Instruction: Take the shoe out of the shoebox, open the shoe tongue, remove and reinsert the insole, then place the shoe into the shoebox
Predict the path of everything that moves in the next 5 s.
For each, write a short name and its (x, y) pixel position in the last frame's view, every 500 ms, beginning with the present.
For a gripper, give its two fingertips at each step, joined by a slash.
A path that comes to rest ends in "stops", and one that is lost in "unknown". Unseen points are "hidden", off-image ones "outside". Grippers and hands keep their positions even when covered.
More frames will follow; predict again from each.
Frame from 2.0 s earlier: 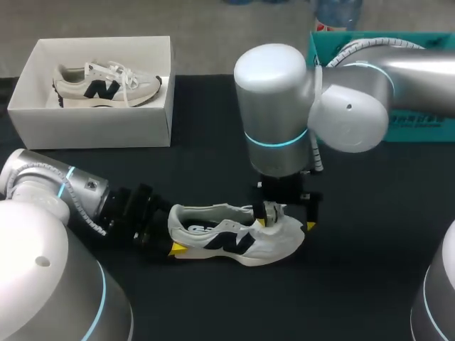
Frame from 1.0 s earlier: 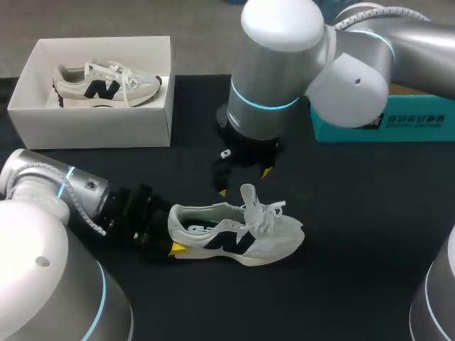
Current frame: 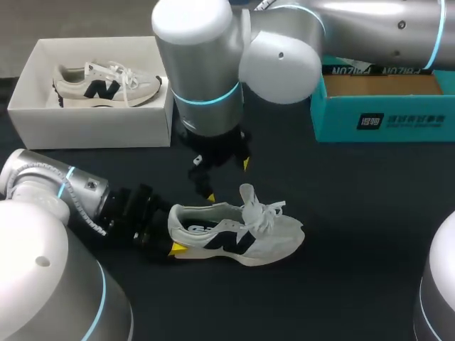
robot's right gripper: (212, 199)/(240, 171) (205, 204)/(217, 169) (204, 203)/(211, 169) (205, 211)/(207, 199) (203, 205)/(203, 205) (217, 221)/(217, 221) (225, 231)/(225, 231) (228, 227)/(228, 227) (228, 231)/(228, 223) (226, 236)/(227, 234) (227, 232)/(228, 231)

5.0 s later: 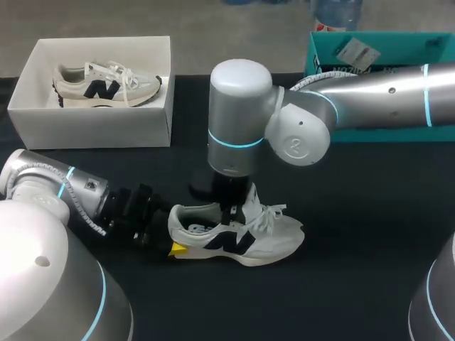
black insole: (235, 236) (233, 229) (230, 223) (228, 223) (225, 223) (222, 222) (218, 219) (214, 217) (210, 215) (208, 214) (204, 207)
robot's right gripper: (227, 232)/(228, 231) (230, 215)/(230, 215) (228, 210)/(228, 209) (221, 215)/(221, 203) (222, 214)/(222, 201) (216, 216)/(214, 203) (212, 211)/(212, 211) (205, 198)/(205, 198) (206, 206)/(203, 198) (204, 206)/(201, 198) (197, 194)/(197, 194)

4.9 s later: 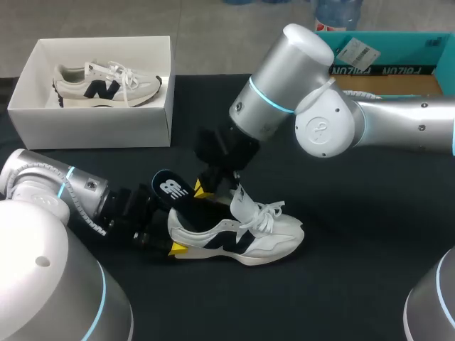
black insole: (205, 211) (200, 193) (195, 175) (190, 158) (189, 143) (188, 127) (210, 115) (241, 123) (261, 125) (277, 126) (290, 126)
robot's right gripper: (198, 199)/(198, 198) (194, 179)/(194, 179) (190, 160)/(190, 159) (189, 144)/(189, 143) (191, 144)/(191, 144) (188, 119)/(188, 119) (214, 98)/(214, 98) (248, 110)/(248, 110) (263, 117)/(262, 116) (286, 112)/(287, 112) (304, 113)/(304, 113)

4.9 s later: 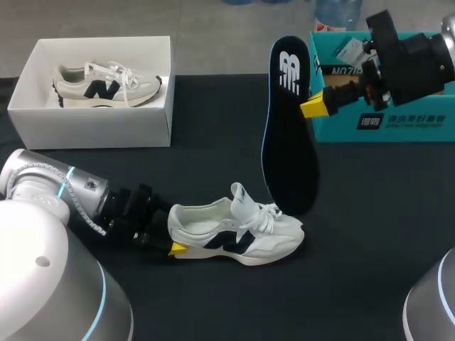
robot's left gripper: (193, 223)/(187, 250) (193, 223)/(187, 250) (193, 223)/(187, 250) (193, 222)/(186, 250) (185, 214)/(178, 243) (184, 216)/(177, 246) (182, 214)/(175, 244) (182, 212)/(176, 242) (183, 206)/(179, 237) (182, 200)/(177, 233) (183, 200)/(178, 233)

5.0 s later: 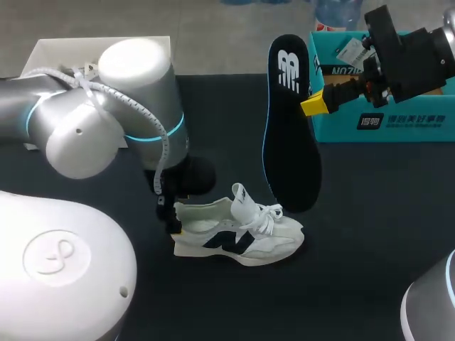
white sneaker: (237, 230) (237, 230) (237, 230) (237, 230) (237, 230) (237, 230) (236, 225) (234, 214) (233, 202) stops
robot's left gripper: (183, 200)/(178, 233) (184, 200)/(179, 233) (190, 193)/(185, 226) (213, 181)/(209, 213) (229, 187)/(225, 214) (232, 203)/(229, 217) (230, 211)/(229, 212) (229, 211)/(229, 212) (228, 183)/(227, 184) (228, 178)/(226, 179) (236, 175)/(234, 175)

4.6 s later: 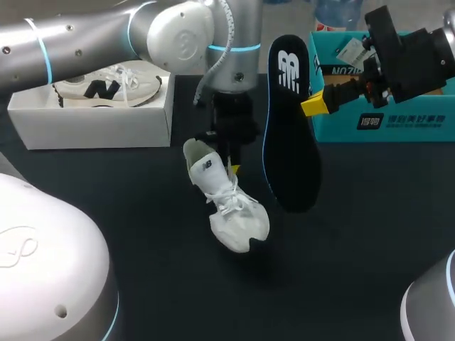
white sneaker: (227, 197) (233, 199) (238, 201) (241, 204) (240, 207) (239, 210) stops
black insole: (292, 125) (292, 125) (292, 125) (292, 125) (292, 125) (292, 124) (292, 124) (299, 118) (319, 109) (334, 111) (333, 111)
robot's left gripper: (228, 178)/(226, 178) (238, 176)/(236, 175) (243, 179)/(241, 179) (249, 191)/(247, 191) (272, 179)/(245, 175) (288, 148)/(247, 152) (294, 143)/(254, 154) (292, 129)/(254, 147) (281, 113)/(250, 139) (269, 95)/(247, 128) (265, 90)/(254, 125)
robot's right gripper: (303, 111)/(303, 111) (303, 111)/(303, 111) (303, 111)/(303, 111) (303, 111)/(303, 111) (303, 111)/(303, 111) (303, 111)/(303, 111) (303, 111)/(303, 111) (307, 102)/(307, 102) (340, 91)/(340, 91) (354, 94)/(354, 94) (350, 91)/(350, 92)

